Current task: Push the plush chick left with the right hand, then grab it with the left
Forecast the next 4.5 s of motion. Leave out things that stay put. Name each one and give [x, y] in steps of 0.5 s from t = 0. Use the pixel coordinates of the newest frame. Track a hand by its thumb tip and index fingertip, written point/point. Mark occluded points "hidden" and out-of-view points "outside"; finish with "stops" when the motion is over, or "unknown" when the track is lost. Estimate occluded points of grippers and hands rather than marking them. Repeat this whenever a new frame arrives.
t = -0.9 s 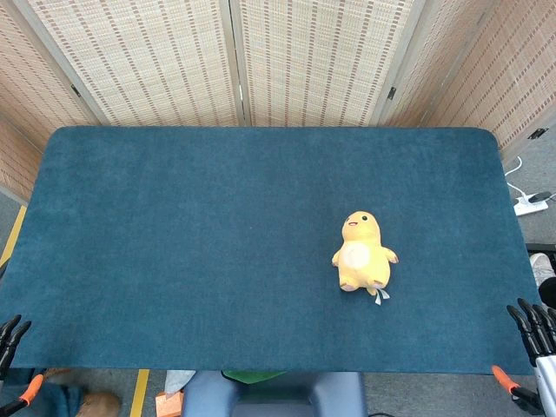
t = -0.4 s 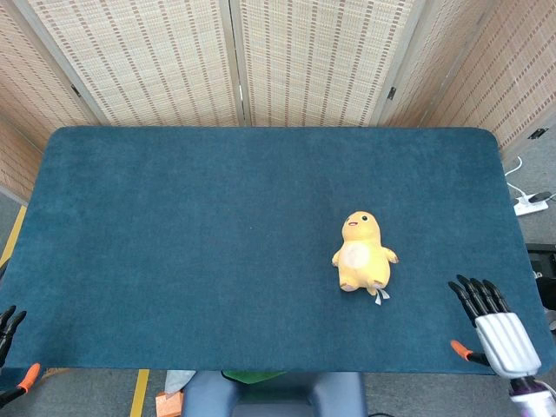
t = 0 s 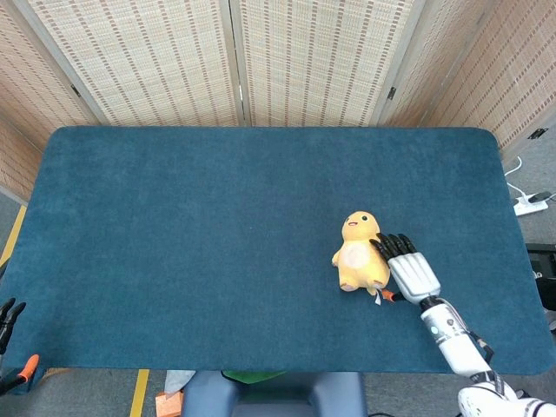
yellow plush chick: [363, 254] [344, 259] [284, 283] [251, 296] [254, 295] [254, 295] [255, 296] [253, 301] [221, 305] [167, 306]
left robot hand: [36, 356]/[24, 303] [28, 352]/[17, 300] [25, 353]/[14, 301] [39, 357]/[30, 303] [101, 363]/[107, 307] [202, 345]/[226, 298] [245, 331]/[274, 290] [250, 331]/[274, 303] [223, 329]/[244, 299] [169, 329]/[190, 298]
right robot hand: [381, 292]/[370, 241] [353, 285]/[337, 248] [297, 306]/[271, 270] [283, 323]/[252, 281] [363, 335]/[347, 279] [452, 367]/[450, 305] [480, 376]/[483, 314] [481, 376]/[484, 313] [475, 377]/[476, 315] [460, 378]/[457, 315]

